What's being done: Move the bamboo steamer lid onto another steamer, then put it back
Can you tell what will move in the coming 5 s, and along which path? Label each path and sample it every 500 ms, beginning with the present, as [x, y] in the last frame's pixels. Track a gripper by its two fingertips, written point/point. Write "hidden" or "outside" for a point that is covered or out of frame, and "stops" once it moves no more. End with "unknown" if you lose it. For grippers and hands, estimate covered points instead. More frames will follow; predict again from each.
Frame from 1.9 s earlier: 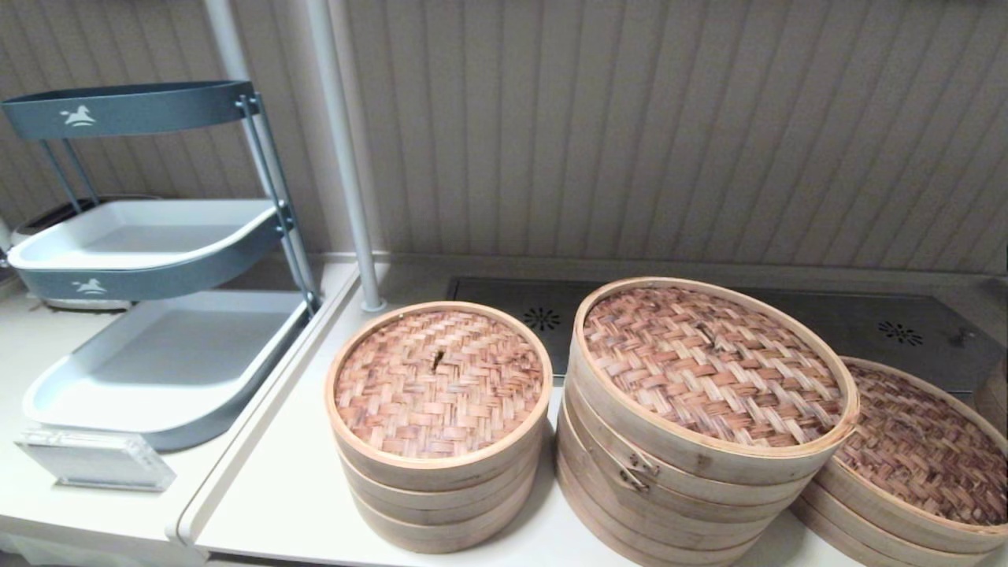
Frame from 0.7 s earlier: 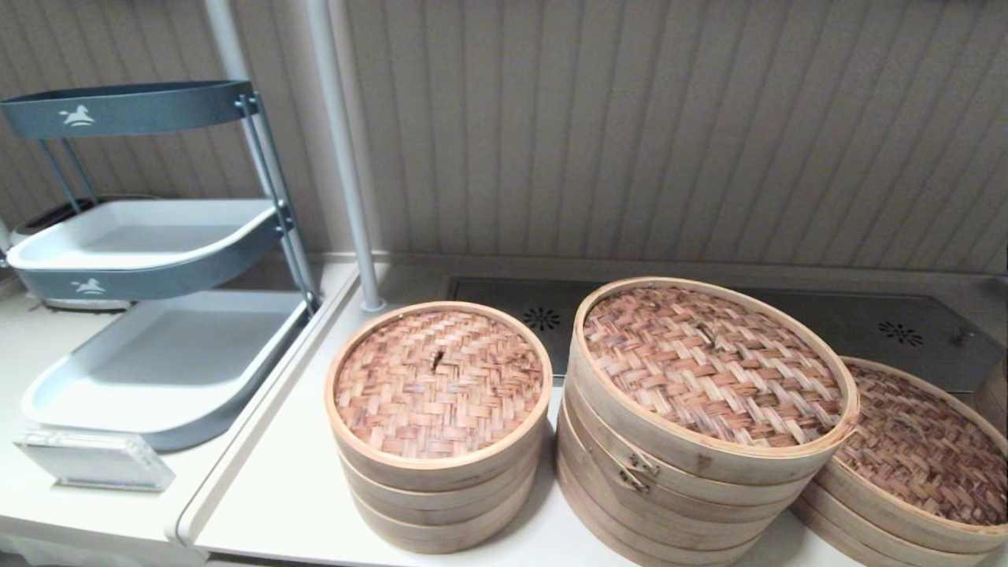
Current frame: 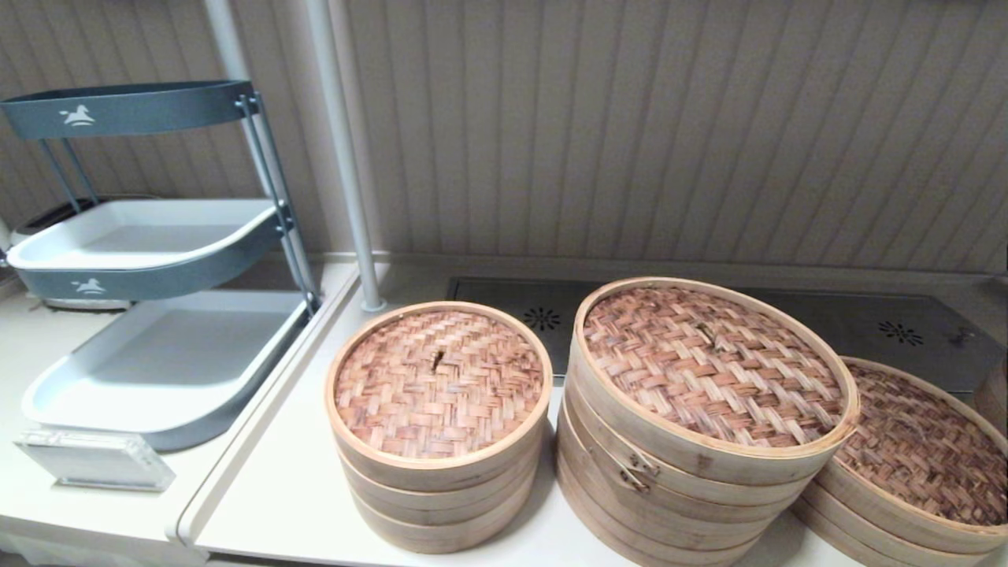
robot's right gripper: outside [821, 295]/[824, 295] [711, 313]/[751, 308] [670, 333]/[745, 325] [657, 332]/[744, 326] [659, 330]/[750, 325] [665, 331]/[758, 327] [660, 332]/[753, 327] [657, 337]/[748, 332] [684, 337]/[724, 334] [708, 344]/[712, 344]

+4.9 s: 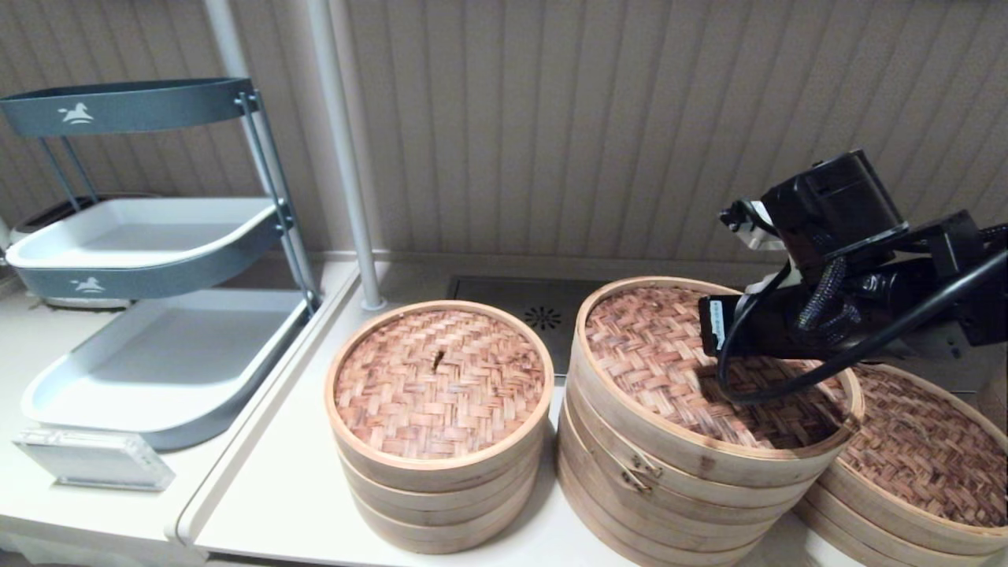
large woven bamboo steamer lid: [713, 376] [719, 376] [731, 372] [774, 358] [849, 349] [945, 347] [1002, 356] [1003, 360] [981, 376] [960, 392] [943, 406]
robot's right gripper: [706, 341]/[711, 341] [709, 330]/[713, 330] [715, 311]/[719, 311] [746, 295]/[750, 295] [840, 282]/[845, 282] [960, 286]/[966, 287] outside outside [988, 323]/[993, 324] [963, 341]/[967, 343] [939, 357]/[943, 358]

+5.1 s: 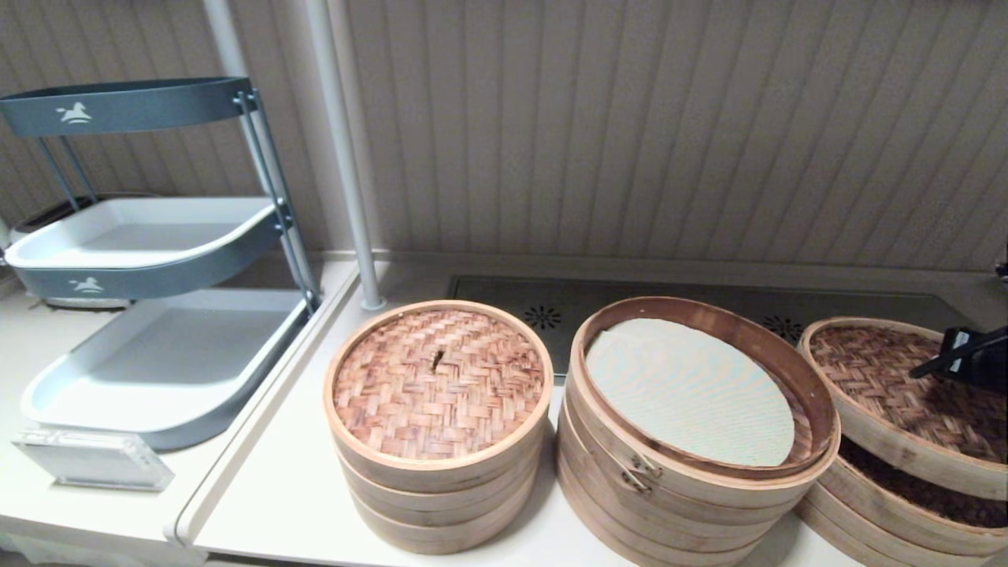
large woven bamboo steamer lid: [939, 409] [931, 415] [928, 420] [924, 416] [924, 423] [925, 425] stops
robot's right gripper: [933, 362]/[937, 363] [919, 369]/[922, 370] [913, 368]/[917, 369] [909, 380]/[913, 381] [913, 381]/[916, 382] [914, 380]/[918, 381] [913, 381]/[917, 382] [913, 386]/[917, 387] [914, 385]/[918, 386] [917, 384]/[920, 385] [923, 389]/[927, 390]

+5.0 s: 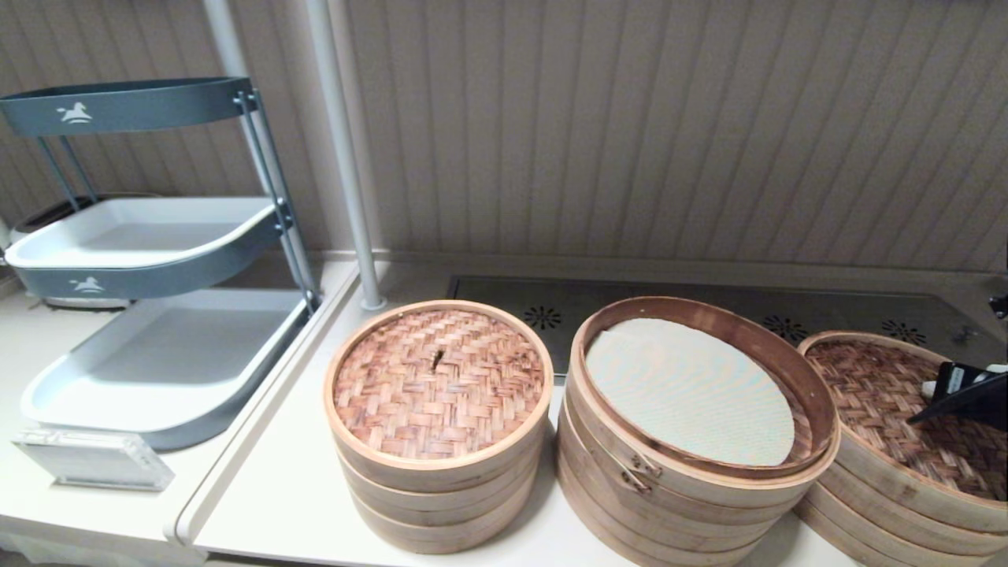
robot's right gripper: [923, 389]/[927, 390] [922, 394]/[926, 395] [925, 393]/[928, 394] [932, 385]/[935, 386] [930, 392]/[933, 393] [926, 395]/[929, 396] [923, 394]/[936, 397] [906, 380]/[970, 396] [961, 349]/outside outside outside

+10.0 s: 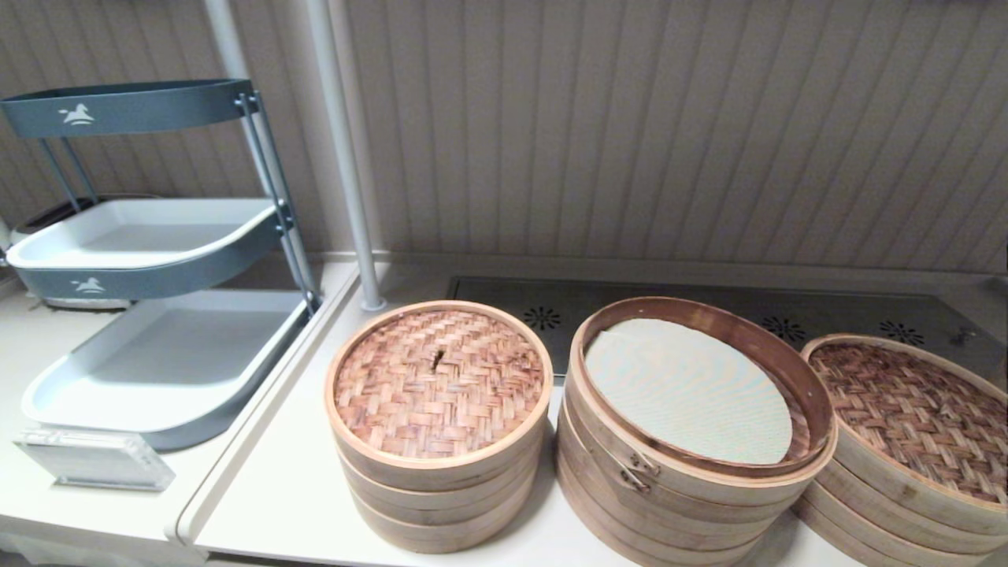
robot's right gripper: outside outside [952, 381]/outside [919, 383]/outside [900, 391]/outside [901, 397]/[1006, 427] [900, 396]/[1006, 427] [897, 389]/[1001, 419] [900, 393]/[991, 419] [939, 412]/[943, 414] [934, 421]/[938, 422]

